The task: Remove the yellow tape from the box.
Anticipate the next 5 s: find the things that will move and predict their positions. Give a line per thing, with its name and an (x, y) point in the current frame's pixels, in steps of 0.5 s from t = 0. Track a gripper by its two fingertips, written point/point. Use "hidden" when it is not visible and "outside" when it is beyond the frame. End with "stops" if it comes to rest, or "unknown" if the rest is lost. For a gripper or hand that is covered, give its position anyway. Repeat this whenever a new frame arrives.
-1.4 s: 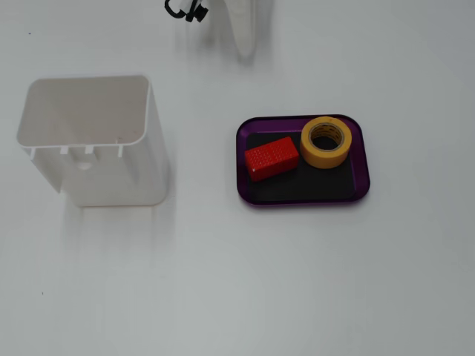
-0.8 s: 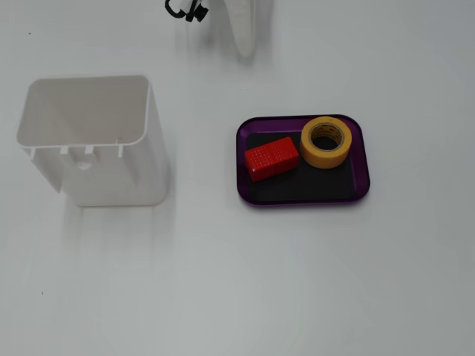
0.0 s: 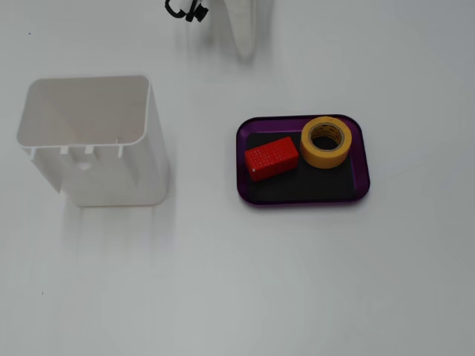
white gripper: (246, 55)/(243, 49) outside outside (318, 73)/(302, 59) (321, 91)/(305, 76) (325, 113)/(310, 96) (330, 133)/(315, 115) (334, 138)/(319, 120) stops

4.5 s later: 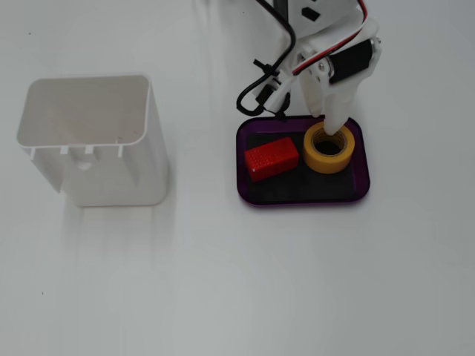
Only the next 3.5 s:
yellow tape roll: (329, 148) (329, 148) (329, 148) (326, 136) (333, 90) (311, 57) (282, 64) (268, 76)
white gripper: (330, 134)/(315, 116) (332, 137)/(316, 119) (330, 139)/(315, 122) (322, 133)/(311, 118) (326, 88)/(314, 75) (305, 57)/(294, 44) (279, 64)/(271, 51) (269, 76)/(261, 62)

